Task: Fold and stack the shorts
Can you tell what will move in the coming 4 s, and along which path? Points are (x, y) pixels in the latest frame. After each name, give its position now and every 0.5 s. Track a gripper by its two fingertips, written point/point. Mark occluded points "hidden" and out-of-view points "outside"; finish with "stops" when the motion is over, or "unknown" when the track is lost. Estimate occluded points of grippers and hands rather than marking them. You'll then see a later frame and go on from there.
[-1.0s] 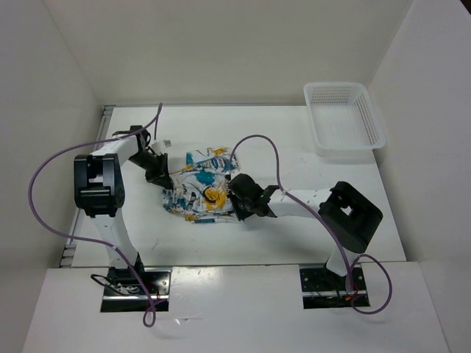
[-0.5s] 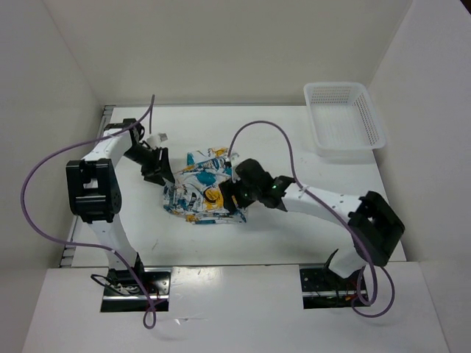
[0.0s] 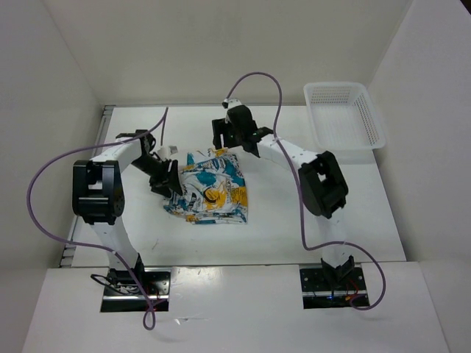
robot's left gripper: (173, 197)/(182, 194) (179, 202)/(179, 202) (172, 211)/(172, 211) (168, 199)/(181, 196) (169, 171)/(182, 171) (172, 169)/(178, 170) (165, 159)/(183, 160) (111, 147)/(132, 143) (102, 155)/(123, 149)
robot's right gripper: (214, 142)/(231, 139) (224, 156)/(236, 154) (233, 155)/(233, 155) (232, 150)/(244, 152) (240, 174)/(254, 173) (247, 197)/(261, 195) (253, 182)/(276, 179) (272, 177)/(297, 176) (275, 173)/(300, 173)

